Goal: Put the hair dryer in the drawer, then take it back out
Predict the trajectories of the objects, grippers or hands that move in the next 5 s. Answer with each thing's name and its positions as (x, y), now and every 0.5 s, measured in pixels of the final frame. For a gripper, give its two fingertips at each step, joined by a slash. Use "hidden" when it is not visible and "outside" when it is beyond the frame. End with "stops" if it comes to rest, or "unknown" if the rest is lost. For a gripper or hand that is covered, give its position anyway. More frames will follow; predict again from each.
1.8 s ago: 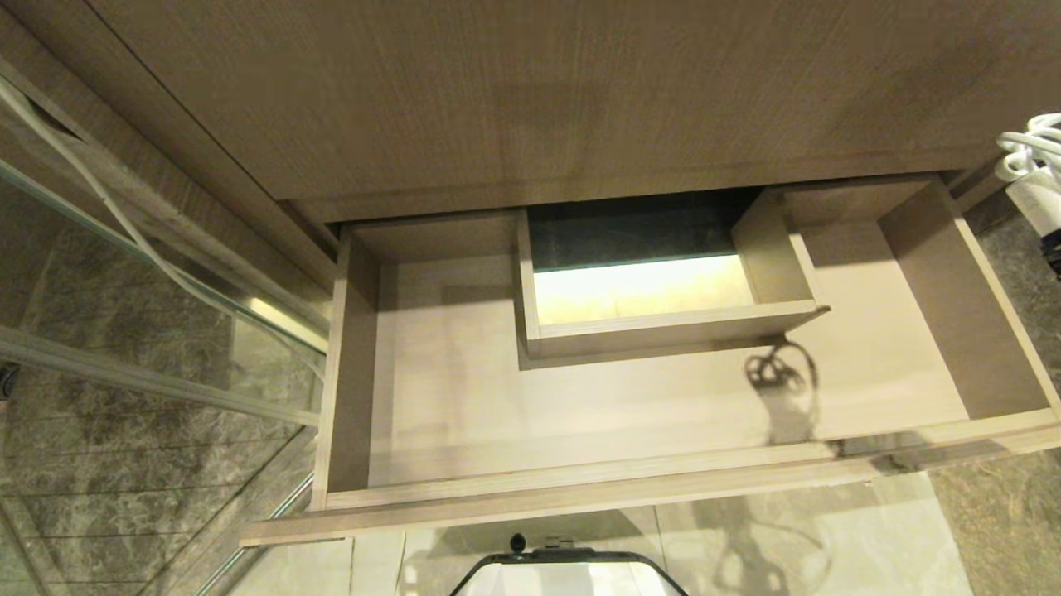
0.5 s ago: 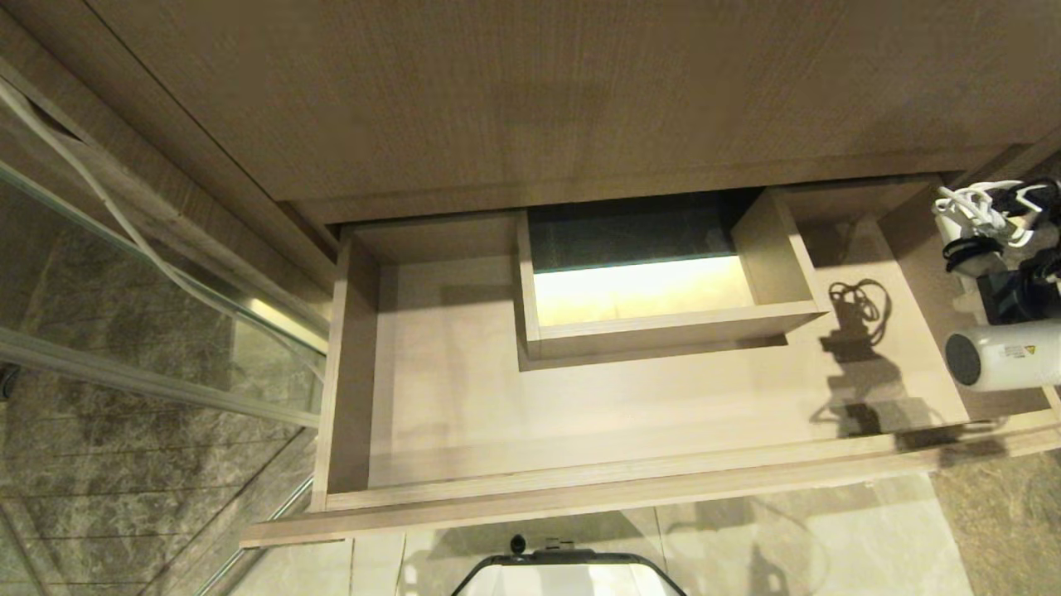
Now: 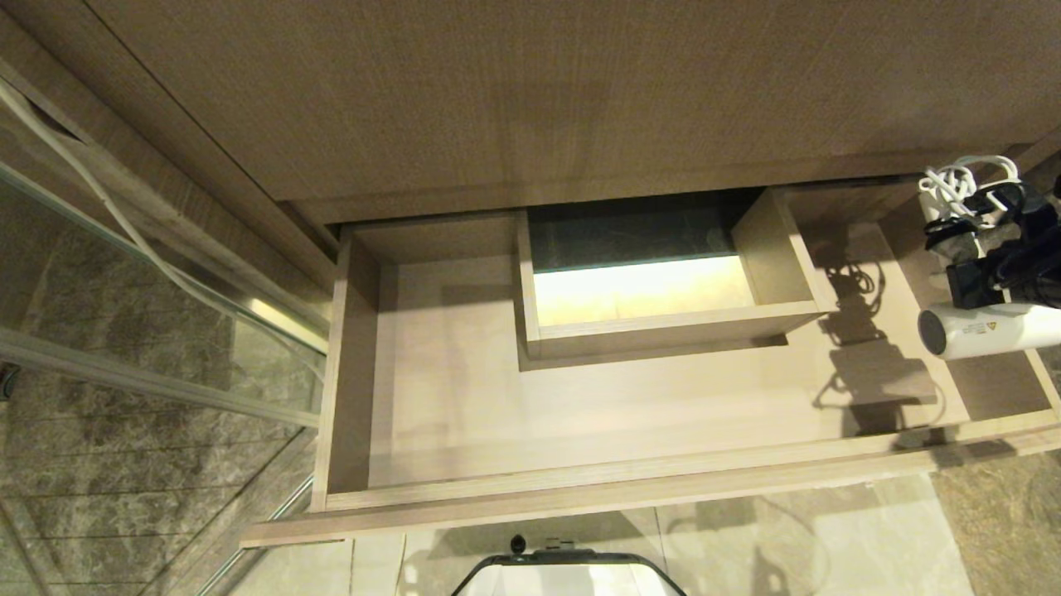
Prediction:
white hair dryer: (981, 281) (956, 292) (899, 303) (881, 308) (897, 298) (903, 312) (890, 321) (882, 321) stops
robot's right gripper: (945, 275)/(981, 267) (920, 290)/(953, 281) (869, 299)/(897, 290) (853, 302)/(879, 293) (869, 292)/(896, 282) (876, 305)/(904, 294) (862, 319)/(888, 308) (857, 315)/(899, 297) (883, 295)/(949, 269) (976, 295)/(1029, 276) outside

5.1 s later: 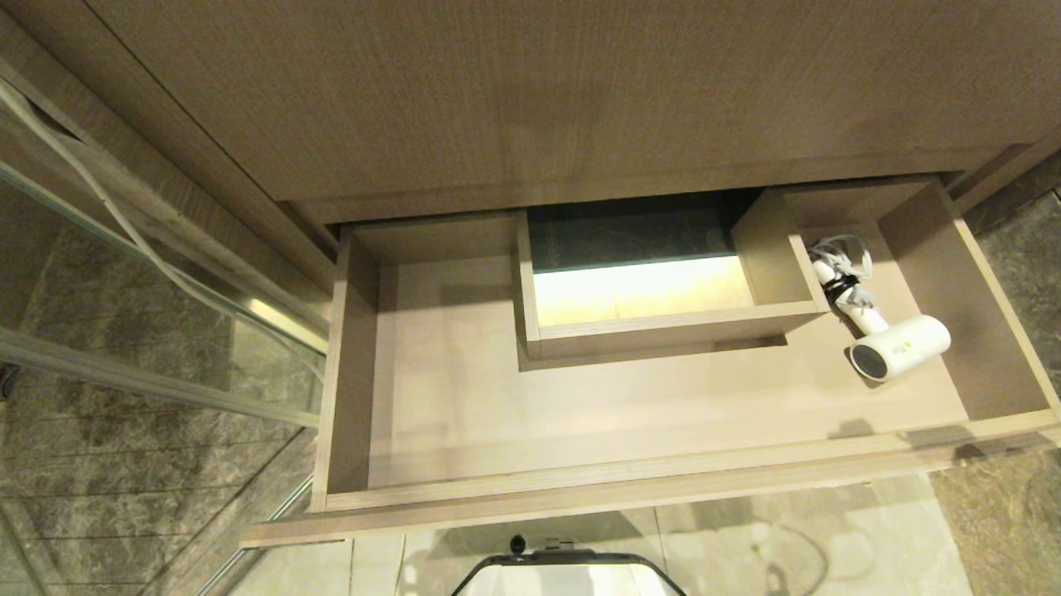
white hair dryer: (880, 323) (880, 323) (880, 323) (876, 312) (855, 267) (831, 213) (819, 189) (816, 183) (818, 187) (819, 189) hidden
wooden drawer: (663, 361) (663, 361) (663, 361) (662, 351) (652, 310) (640, 261) (635, 239) (634, 235) (635, 238) (633, 232) (629, 215)
robot's right gripper: outside outside (1059, 503)/outside (1035, 445)/(1037, 444) (1033, 280)/(1035, 279) (1049, 252)/(1052, 251) (1058, 281)/outside (1012, 287)/(1015, 286) (945, 247)/(947, 246) (940, 204)/(943, 203) (937, 207)/(939, 206)

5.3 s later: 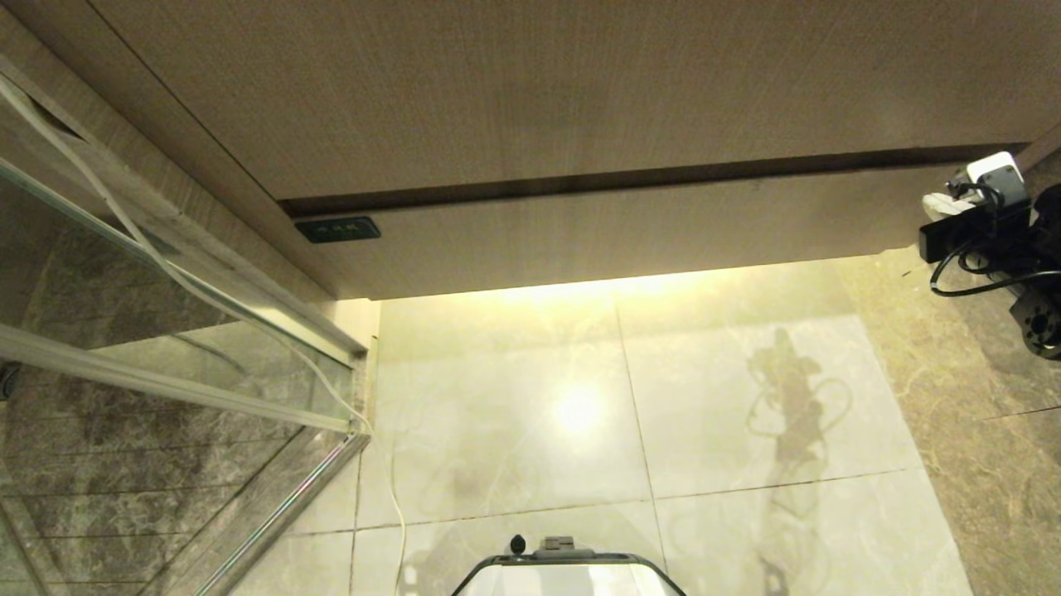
robot's right gripper: (940, 198)/(942, 197) (931, 180)/(933, 180) (923, 184)/(925, 183) (951, 220)/(954, 219) (1049, 288)/(1051, 287) outside outside outside outside outside outside

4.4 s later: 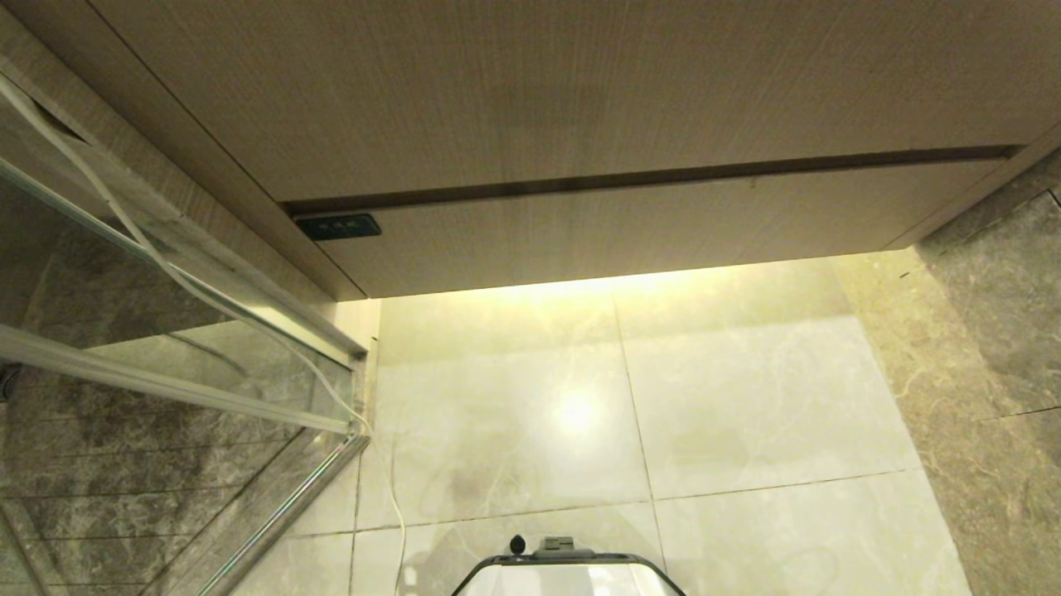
robot's right gripper: outside outside outside (1059, 185)/outside (822, 267)/(854, 208) (790, 255)/(824, 183) (772, 257)/(806, 178) (747, 254)/(775, 175) (735, 236)/(764, 158) (725, 235)/(752, 160) (725, 240)/(752, 171)

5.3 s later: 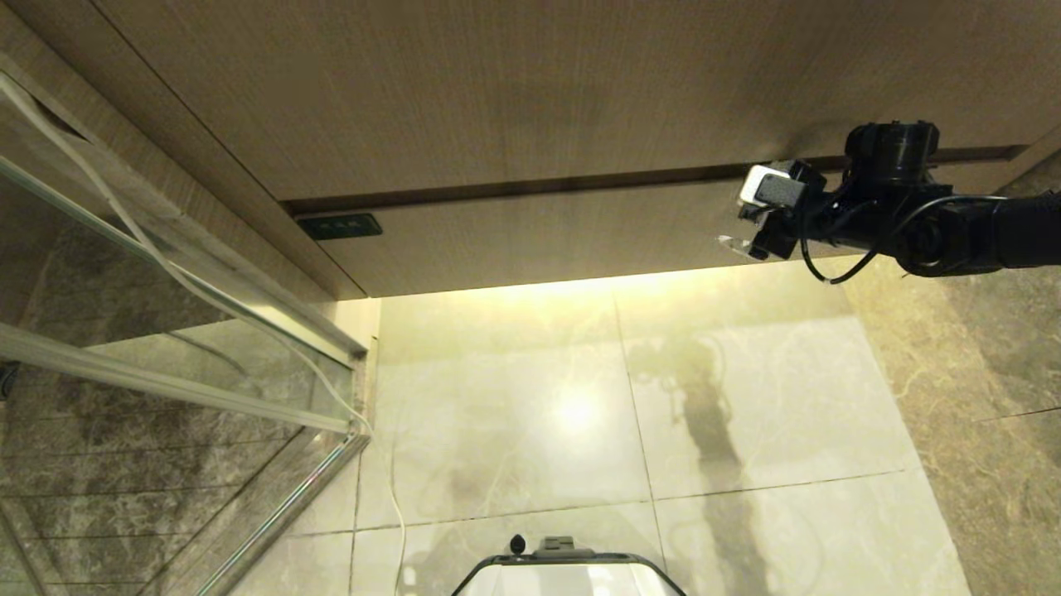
white hair dryer: hidden hidden (826, 209) (839, 234) (850, 257) (862, 281) (872, 305) (879, 320) stops
wooden drawer: (627, 202) (632, 228) (638, 255) (644, 279) (649, 302) (655, 324) (660, 344) (663, 358) stops
robot's right gripper: (736, 250)/(768, 186) (758, 265)/(798, 206) (773, 284)/(812, 222) (909, 320)/(967, 241) outside outside outside (978, 327)/(1050, 310) (879, 330)/(938, 309) (851, 334)/(904, 310) (826, 332)/(873, 310)

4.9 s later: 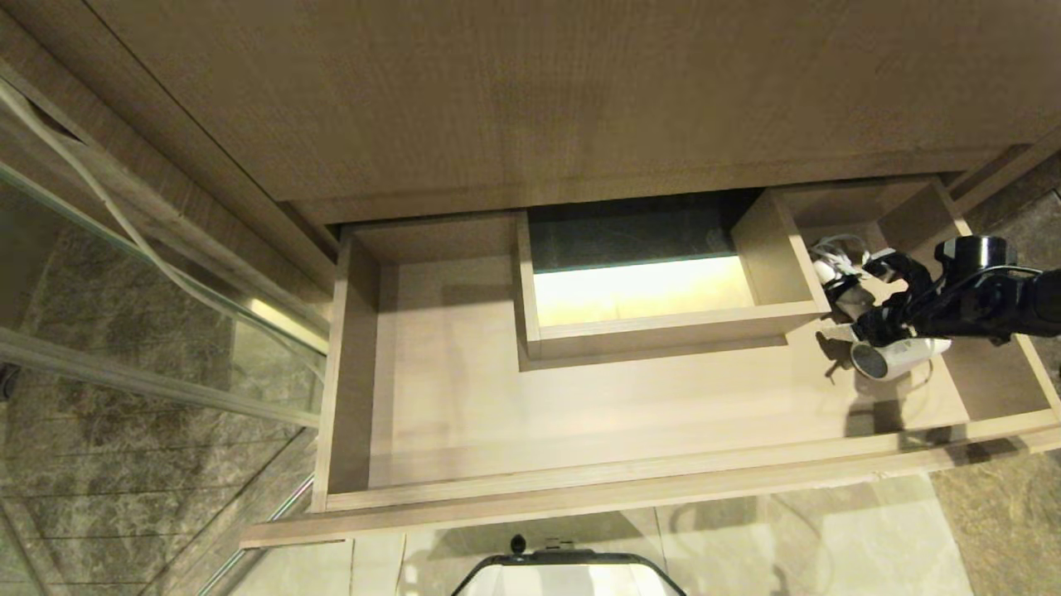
white hair dryer: (880, 323) (878, 324) (894, 306) (929, 276) (1013, 215) hidden hidden hidden hidden hidden hidden
wooden drawer: (663, 361) (663, 361) (663, 361) (663, 361) (663, 361) (663, 361) (654, 369) (647, 377) (642, 386) (637, 392) (637, 408)
robot's right gripper: (828, 332)/(875, 309) (829, 332)/(860, 317) (850, 316)/(869, 307) (890, 279)/(913, 268) (986, 235)/(1020, 220) outside outside outside stops

